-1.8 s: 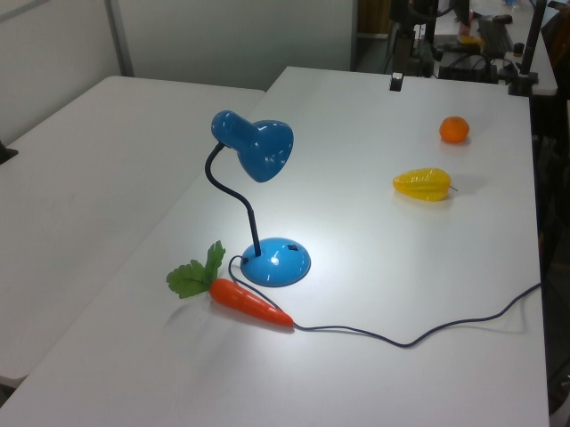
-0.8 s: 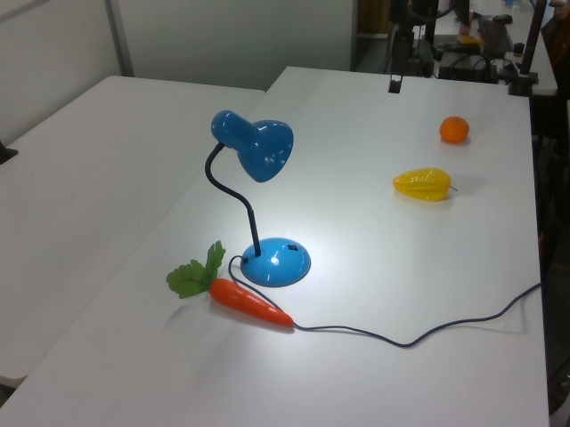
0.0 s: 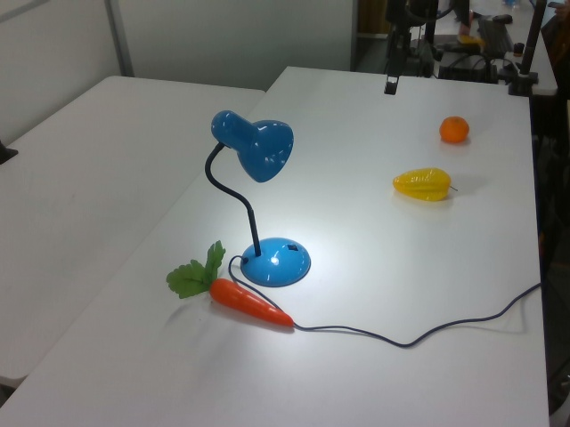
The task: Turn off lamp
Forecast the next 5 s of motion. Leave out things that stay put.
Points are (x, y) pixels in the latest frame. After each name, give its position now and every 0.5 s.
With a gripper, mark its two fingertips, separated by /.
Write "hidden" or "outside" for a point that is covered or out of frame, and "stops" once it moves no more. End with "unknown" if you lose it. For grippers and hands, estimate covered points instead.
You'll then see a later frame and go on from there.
gripper: (392, 86)/(390, 94) (389, 93)/(389, 94) (387, 101)/(387, 101) (386, 113)/(386, 113) (358, 138)/(358, 139) (335, 153)/(335, 154) (317, 177)/(318, 177) (306, 209)/(306, 210) (300, 226)/(300, 226) (298, 236)/(298, 236) (295, 243)/(295, 243)

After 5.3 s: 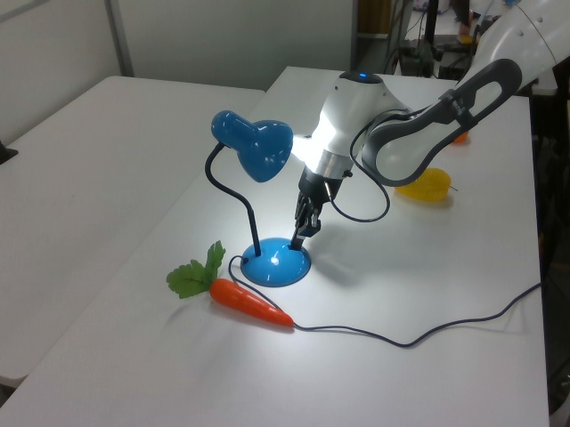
gripper: (295, 246)/(295, 246) (296, 246)/(296, 246) (297, 247)/(297, 248) (306, 250)/(306, 250) (341, 222)/(342, 225) (380, 164)/(388, 180) (413, 105)/(417, 120) (418, 73)/(409, 84) (409, 63)/(406, 76) (392, 65)/(388, 79) (392, 65)/(388, 80)

